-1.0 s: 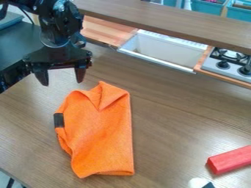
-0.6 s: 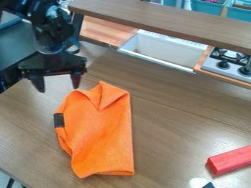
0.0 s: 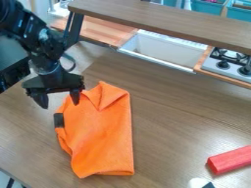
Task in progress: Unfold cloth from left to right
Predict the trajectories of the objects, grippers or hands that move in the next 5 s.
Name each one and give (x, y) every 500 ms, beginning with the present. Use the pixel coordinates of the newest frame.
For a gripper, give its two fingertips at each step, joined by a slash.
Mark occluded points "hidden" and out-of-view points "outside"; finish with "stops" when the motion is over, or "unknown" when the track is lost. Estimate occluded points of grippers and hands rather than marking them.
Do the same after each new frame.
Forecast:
black robot gripper: (46, 109)/(76, 105) (43, 115)/(72, 109) (43, 119)/(73, 112) (42, 122)/(71, 116) (41, 126)/(70, 120) (44, 128)/(73, 124) (49, 130)/(72, 127) (62, 123)/(79, 121) (75, 116)/(87, 115) (91, 110)/(98, 109) (115, 102)/(122, 101)

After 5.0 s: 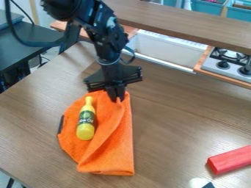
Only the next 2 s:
orange cloth: (100, 131) (104, 129) (113, 126) (122, 127) (129, 128)
black robot gripper: (115, 102)/(122, 101) (135, 101)/(142, 101) (152, 101)/(158, 100) (163, 99)/(171, 97) (175, 97)/(182, 96)

